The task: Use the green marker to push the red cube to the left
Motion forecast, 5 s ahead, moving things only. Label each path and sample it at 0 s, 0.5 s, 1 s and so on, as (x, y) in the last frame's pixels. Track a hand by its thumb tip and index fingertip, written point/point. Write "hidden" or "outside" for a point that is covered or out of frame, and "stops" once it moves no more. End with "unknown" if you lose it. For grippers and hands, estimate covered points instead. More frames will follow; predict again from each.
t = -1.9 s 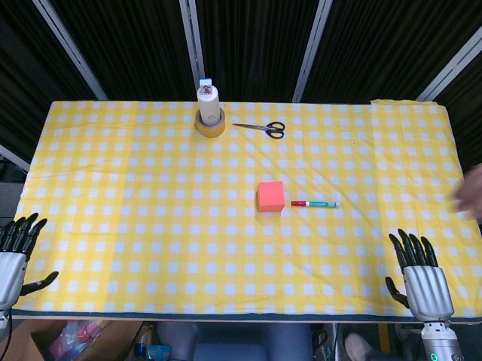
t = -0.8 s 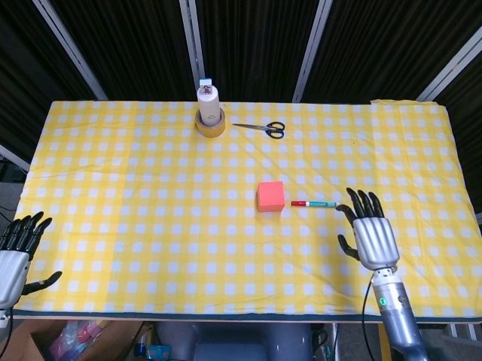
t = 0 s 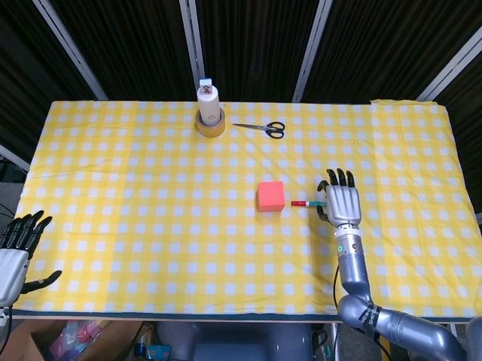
red cube: (271, 196) (271, 196) (271, 196) (271, 196) (271, 196) (271, 196) (271, 196) (270, 196) (262, 196) (254, 198) (253, 198)
green marker with red cap: (315, 204) (315, 204) (315, 204) (315, 204) (315, 205) (316, 200) (325, 196) (315, 197) (299, 198) (289, 200) (291, 201)
right robot hand: (319, 206)/(318, 190) (318, 208)/(319, 193) (321, 210)/(322, 194) (319, 209)/(320, 198) (318, 208)/(319, 202) (319, 204)/(322, 199) (328, 199)/(331, 193) (319, 200)/(320, 194) (304, 201)/(305, 195) (294, 203)/(294, 197) (295, 204)/(296, 198)

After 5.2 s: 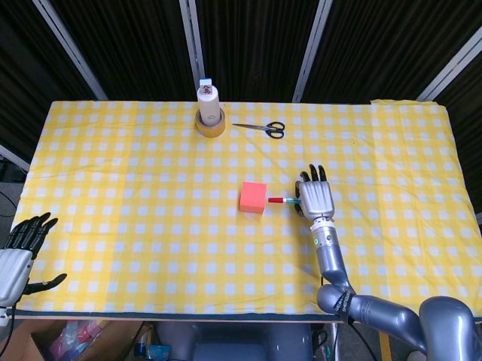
red cube: (253, 198) (238, 197) (218, 199) (215, 199) (215, 199) (215, 199) (208, 196) (196, 191) stops
green marker with red cap: (292, 201) (273, 201) (252, 206) (254, 208) (255, 210) (252, 211) (241, 208) (222, 205) (222, 206) (240, 201) (292, 199)
left robot hand: (66, 275)/(57, 219) (64, 274)/(55, 218) (62, 275)/(53, 218) (62, 275)/(51, 219) (62, 275)/(51, 219) (62, 275)/(50, 218) (61, 275)/(50, 218) (59, 276)/(47, 220) (55, 277)/(43, 220) (54, 277)/(42, 220) (59, 278)/(48, 221)
right robot hand: (296, 204)/(297, 198) (277, 204)/(278, 197) (256, 209)/(256, 201) (258, 211)/(258, 203) (259, 213)/(260, 205) (256, 214)/(258, 207) (244, 211)/(246, 204) (226, 208)/(227, 201) (226, 209)/(227, 202) (245, 205)/(246, 197) (296, 204)/(299, 196)

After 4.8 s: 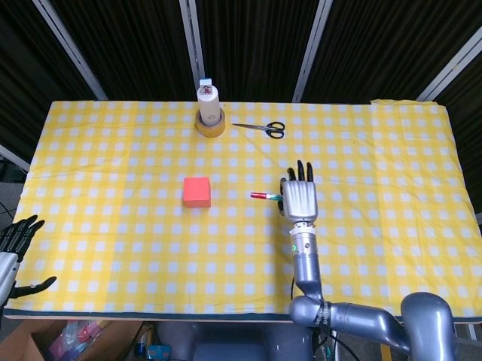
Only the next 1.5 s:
green marker with red cap: (275, 197) (317, 203) (325, 208) (325, 208)
left robot hand: (56, 278)/(44, 220) (63, 278)/(54, 223) (66, 278)/(59, 222) (65, 276)/(54, 220)
right robot hand: (279, 202)/(282, 194) (322, 208)/(324, 200) (329, 211)/(330, 191) (333, 221)/(331, 196)

